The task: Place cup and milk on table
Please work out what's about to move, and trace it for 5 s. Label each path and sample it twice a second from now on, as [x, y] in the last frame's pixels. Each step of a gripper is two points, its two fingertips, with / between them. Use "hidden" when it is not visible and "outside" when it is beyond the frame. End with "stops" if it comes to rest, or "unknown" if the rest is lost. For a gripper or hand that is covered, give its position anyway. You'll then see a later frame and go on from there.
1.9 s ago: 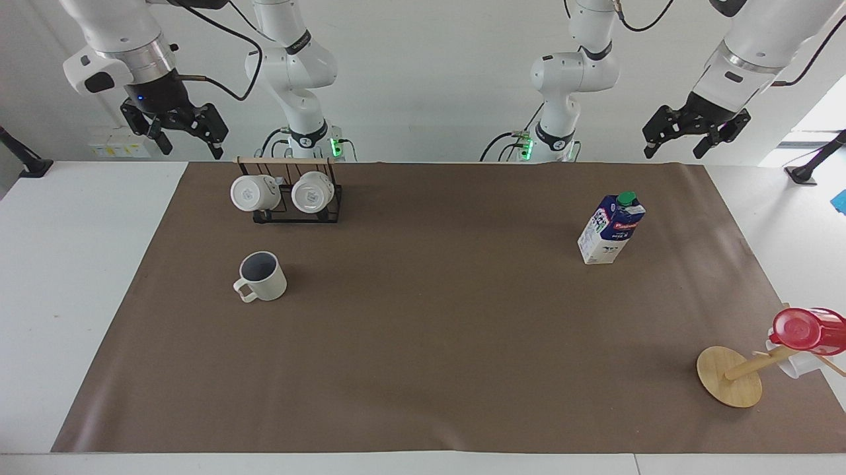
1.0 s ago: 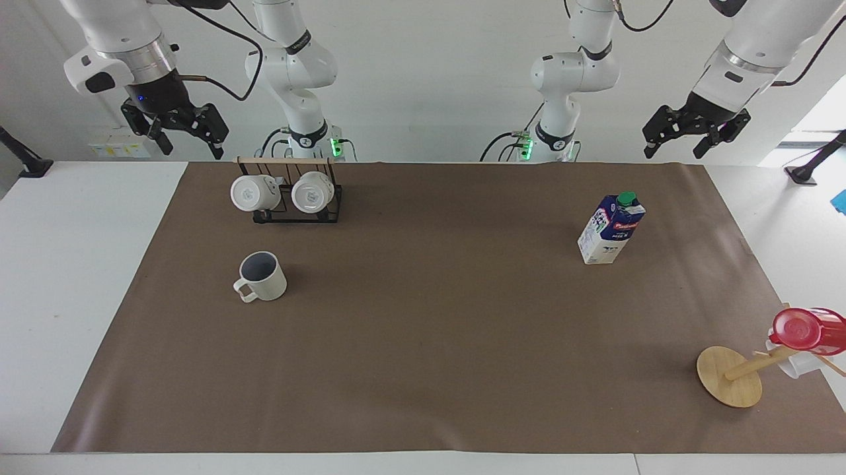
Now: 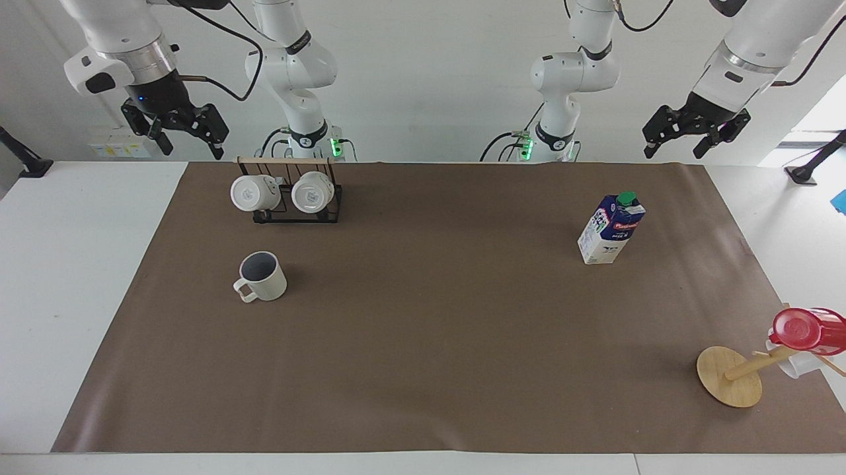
robot's right gripper: [170, 152]/[218, 156] [170, 152]/[218, 156] [170, 152]/[218, 156] [171, 152]/[218, 157] [171, 152]/[218, 157] [171, 152]/[218, 157] [172, 153]/[219, 157] [172, 158]/[219, 162] [184, 200]/[232, 197] [208, 252]/[251, 247] [220, 272]/[260, 265]

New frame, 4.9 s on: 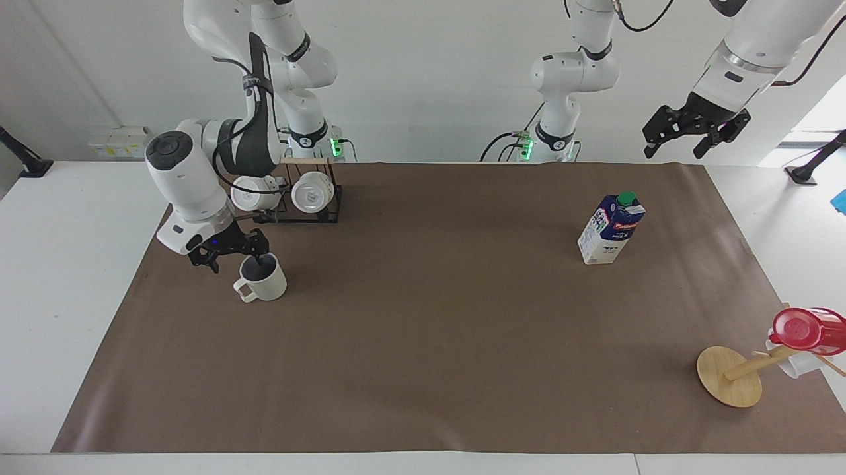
white mug with dark interior: [262, 276] [262, 276] [262, 276] [262, 276] [262, 276] [257, 279] [253, 275] [271, 259] [334, 249] [375, 246] [409, 245]
robot's left gripper: [651, 154]/[697, 154] [651, 154]/[697, 154] [651, 154]/[697, 154] [651, 154]/[697, 154] [651, 154]/[697, 154] [651, 154]/[697, 154] [651, 154]/[697, 154] [655, 154]/[700, 154] [656, 155]/[701, 154] [645, 164]/[689, 163] [630, 187]/[672, 188]
robot's right gripper: [218, 270]/[259, 263] [224, 277]/[263, 270] [228, 278]/[266, 271] [236, 280]/[260, 274] [247, 278]/[249, 278] [240, 281]/[242, 281] [236, 277]/[238, 277] [249, 256]/[250, 256] [322, 248]/[323, 248] [381, 243]/[383, 243] [396, 241]/[397, 241]

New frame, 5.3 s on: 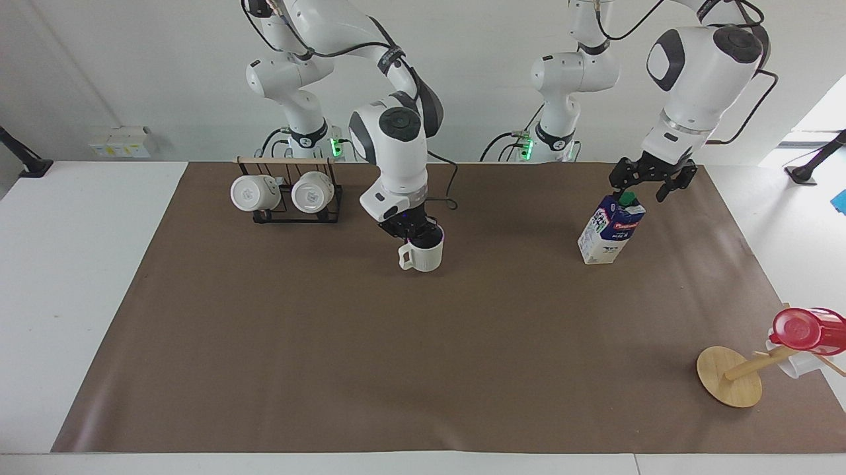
blue and white milk carton: [609, 230] [609, 230] [609, 230] [609, 230] [609, 230] [609, 230] [608, 230] [599, 228] [568, 224] [526, 226] [504, 235]
robot's left gripper: [619, 198]/[660, 199] [612, 202]/[651, 202] [606, 208]/[644, 209] [600, 210]/[638, 212] [600, 210]/[638, 213] [604, 212]/[636, 215] [608, 214]/[632, 216] [611, 212]/[633, 212] [566, 204]/[586, 203] [518, 206]/[539, 205] [499, 221]/[519, 219]
robot's right gripper: [408, 246]/[410, 246] [417, 249]/[418, 249] [414, 249]/[416, 249] [404, 245]/[430, 247] [381, 220]/[419, 223] [326, 222]/[366, 226] [244, 212]/[287, 217] [193, 206]/[235, 211] [175, 180]/[221, 184] [167, 155]/[215, 160] [175, 152]/[223, 157]

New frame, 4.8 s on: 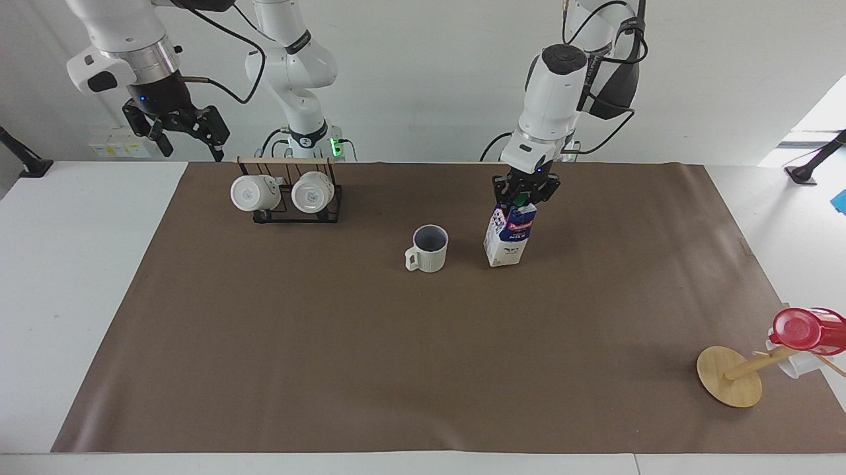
blue and white milk carton: [509, 232] [499, 239] stops
robot's left gripper: [507, 215]/[527, 213] [491, 225]/[511, 223] [487, 225]/[515, 223] [484, 221]/[522, 218] [506, 203]/[547, 199] [595, 180]/[642, 177] [635, 166]/[682, 164] [629, 165]/[675, 165] [631, 165]/[678, 165] [640, 165]/[686, 164] [639, 165]/[685, 164]

